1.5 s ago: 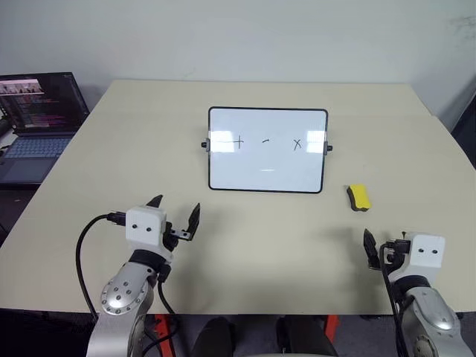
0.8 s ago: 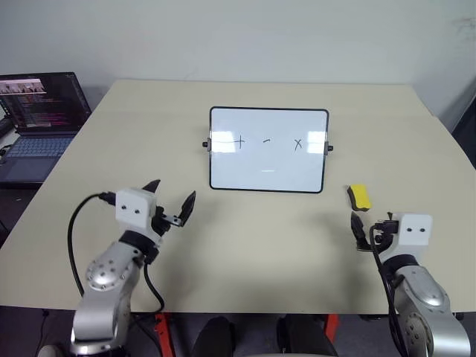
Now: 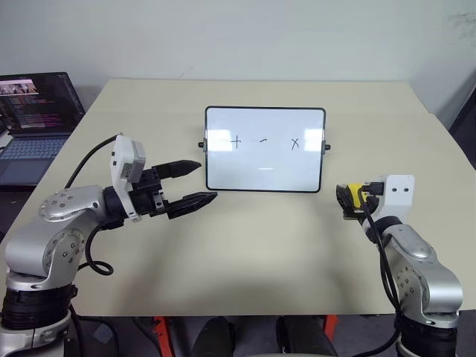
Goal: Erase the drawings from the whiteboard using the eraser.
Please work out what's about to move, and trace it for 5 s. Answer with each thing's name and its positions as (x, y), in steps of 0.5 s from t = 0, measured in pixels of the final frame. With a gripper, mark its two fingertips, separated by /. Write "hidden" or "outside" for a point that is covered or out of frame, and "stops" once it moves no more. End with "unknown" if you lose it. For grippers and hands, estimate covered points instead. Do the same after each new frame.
yellow and black eraser: (359, 198) (359, 198) (359, 198) (359, 198) (358, 196) (356, 186) (349, 162) (343, 137) (338, 115) (330, 114) (321, 112)
left gripper: (202, 165)/(218, 193) (200, 164)/(216, 194) (198, 163)/(213, 194) (197, 162)/(212, 194) (197, 162)/(212, 195) (196, 161)/(212, 193) (194, 158)/(211, 188) (196, 157)/(215, 185) (196, 152)/(216, 181) stops
right gripper: (338, 185)/(370, 183) (341, 185)/(372, 184) (344, 185)/(374, 184) (346, 187)/(374, 186) (346, 187)/(368, 186) (345, 177)/(363, 176) (337, 154)/(357, 152) (330, 129)/(351, 127) (326, 109)/(347, 107) (317, 107)/(338, 106) (309, 106)/(329, 104)

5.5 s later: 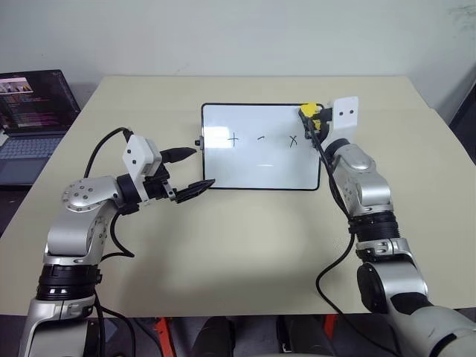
yellow and black eraser: (311, 117) (298, 140) (296, 165) (298, 147) (300, 128) (303, 143) (303, 163) (306, 163) (306, 163) (283, 135) (260, 127)
right gripper: (300, 110)/(320, 108) (287, 135)/(305, 132) (285, 162)/(302, 158) (287, 143)/(305, 139) (289, 123)/(308, 120) (291, 140)/(309, 135) (292, 161)/(309, 155) (295, 160)/(312, 155) (295, 160)/(312, 155) (271, 133)/(288, 127) (249, 127)/(265, 120)

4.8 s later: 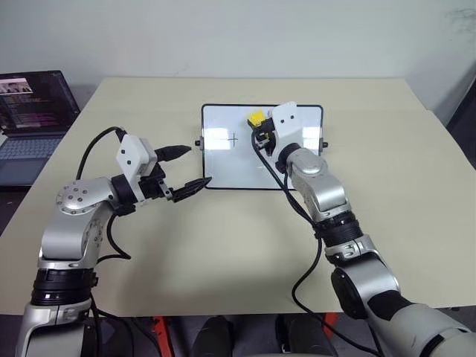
yellow and black eraser: (260, 123) (260, 134) (266, 148) (276, 153) (266, 137) (267, 136) (273, 141) (278, 145) (276, 142) (256, 131) (233, 124)
left gripper: (191, 148)/(212, 178) (190, 148)/(211, 177) (190, 147)/(210, 177) (190, 146)/(212, 176) (192, 148)/(213, 177) (193, 147)/(214, 177) (193, 146)/(214, 177) (193, 146)/(214, 176) (192, 146)/(213, 176) (182, 150)/(204, 178) (173, 154)/(196, 181)
right gripper: (248, 122)/(266, 115) (249, 135)/(265, 127) (256, 148)/(271, 141) (264, 152)/(282, 145) (254, 136)/(271, 129) (256, 136)/(273, 129) (261, 140)/(279, 134) (267, 144)/(284, 138) (264, 141)/(282, 135) (244, 130)/(262, 124) (222, 125)/(238, 117)

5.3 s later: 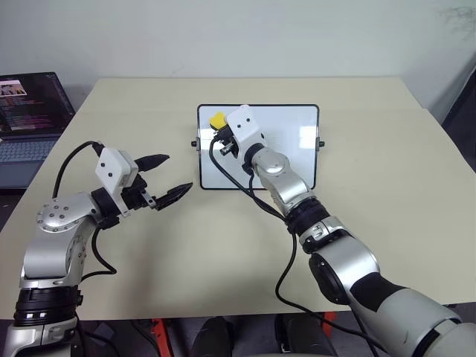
yellow and black eraser: (222, 124) (225, 133) (237, 144) (256, 152) (255, 147) (236, 138) (221, 133) (226, 143) (234, 153) (249, 159) (279, 160)
left gripper: (170, 156)/(193, 183) (170, 155)/(194, 181) (171, 152)/(194, 179) (172, 150)/(195, 177) (173, 149)/(196, 177) (173, 151)/(196, 178) (173, 152)/(196, 179) (173, 151)/(196, 179) (172, 149)/(196, 177) (175, 150)/(199, 178) (192, 160)/(211, 190)
right gripper: (211, 126)/(227, 118) (215, 135)/(230, 127) (227, 145)/(242, 137) (245, 153)/(261, 145) (244, 148)/(261, 140) (225, 140)/(241, 131) (211, 135)/(226, 126) (217, 145)/(231, 136) (224, 155)/(239, 146) (239, 161)/(254, 153) (269, 160)/(284, 153)

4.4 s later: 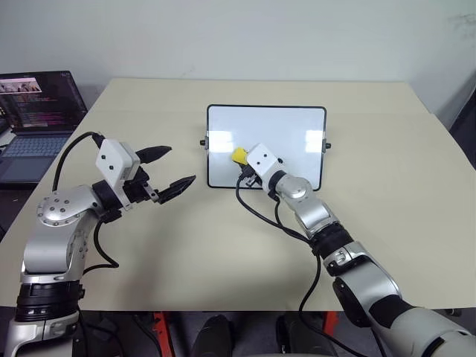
yellow and black eraser: (242, 159) (273, 160) (303, 161) (331, 169) (349, 183) (347, 190) (346, 190) (343, 192) stops
left gripper: (172, 148)/(196, 176) (189, 158)/(209, 187) (205, 168)/(221, 199) (218, 176)/(230, 209) (224, 178)/(234, 210) (223, 177)/(234, 210) (222, 177)/(234, 210) (222, 178)/(233, 210) (213, 168)/(228, 199) (197, 185)/(221, 204) (181, 201)/(214, 209)
right gripper: (233, 161)/(248, 152) (263, 160)/(278, 153) (292, 160)/(309, 154) (320, 166)/(338, 161) (339, 178)/(357, 175) (337, 185)/(355, 183) (336, 184)/(355, 182) (333, 184)/(359, 181) (338, 178)/(373, 178) (347, 195)/(382, 196) (355, 211)/(391, 214)

